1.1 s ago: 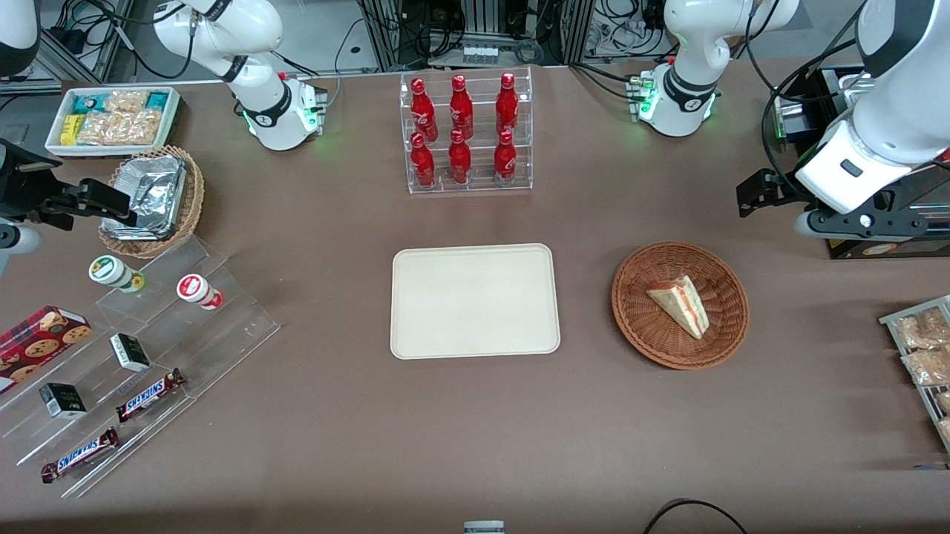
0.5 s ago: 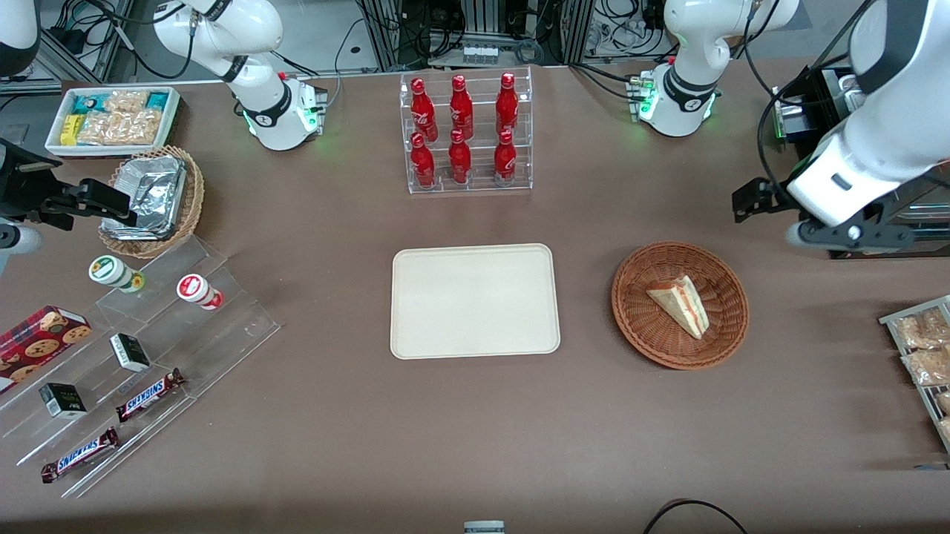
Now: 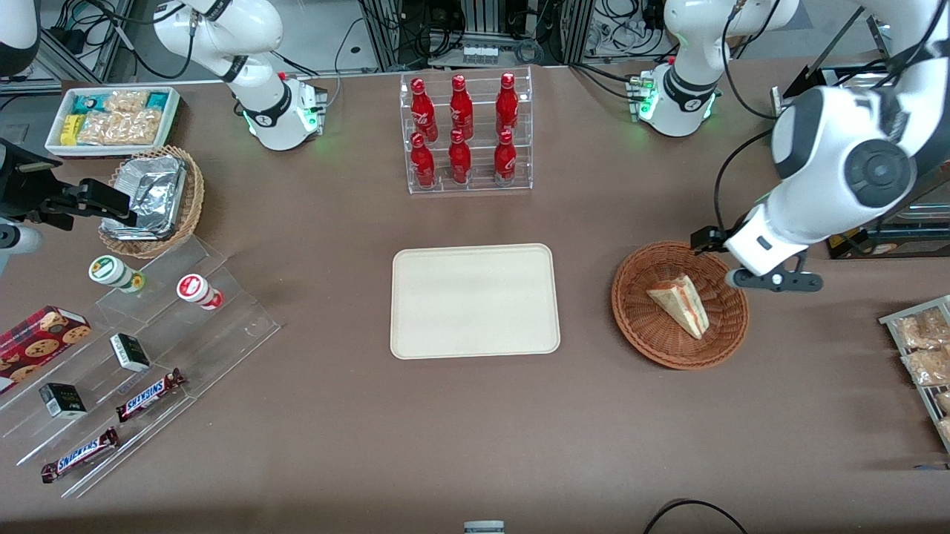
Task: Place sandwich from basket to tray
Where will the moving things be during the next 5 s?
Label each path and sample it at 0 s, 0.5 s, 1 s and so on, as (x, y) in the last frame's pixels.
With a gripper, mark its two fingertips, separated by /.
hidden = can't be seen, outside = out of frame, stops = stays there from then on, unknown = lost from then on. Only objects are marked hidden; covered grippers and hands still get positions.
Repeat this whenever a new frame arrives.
triangular sandwich: (681, 304) (681, 304) (681, 304) (681, 304) (681, 304) (683, 306) (658, 305) (584, 299) (494, 294) (476, 299) (475, 301)
gripper: (698, 252)/(747, 255) (681, 265)/(725, 261) (681, 285)/(715, 263) (673, 300)/(699, 272) (666, 302)/(689, 275) (675, 299)/(682, 290) (658, 294)/(663, 289) (582, 281)/(589, 278) (490, 272)/(496, 271) (468, 280)/(475, 278) (468, 284)/(476, 282)

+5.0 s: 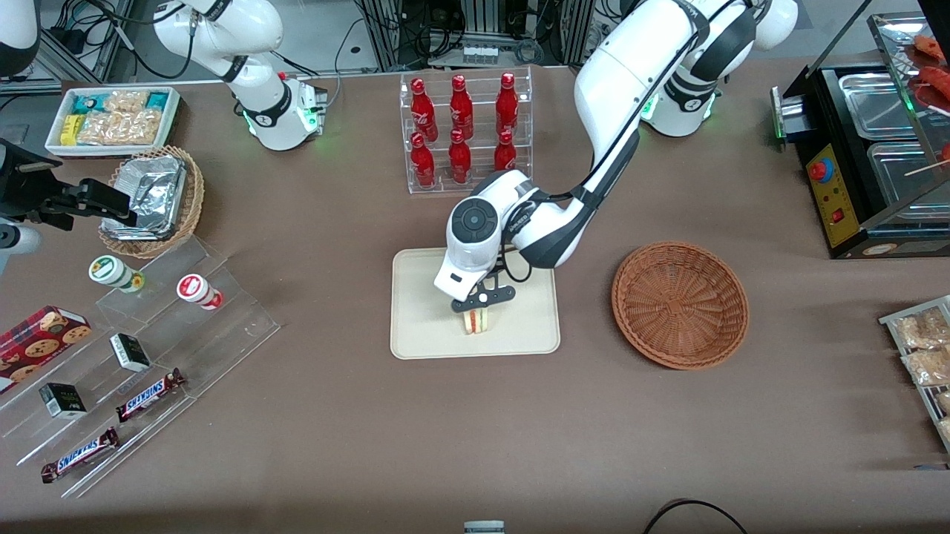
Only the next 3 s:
gripper: (468, 283)/(476, 282) (458, 287)/(485, 280) (448, 281)/(488, 271) (446, 281)/(490, 269) (506, 304)/(553, 292) (590, 291)/(642, 286) (681, 283)/(737, 284)

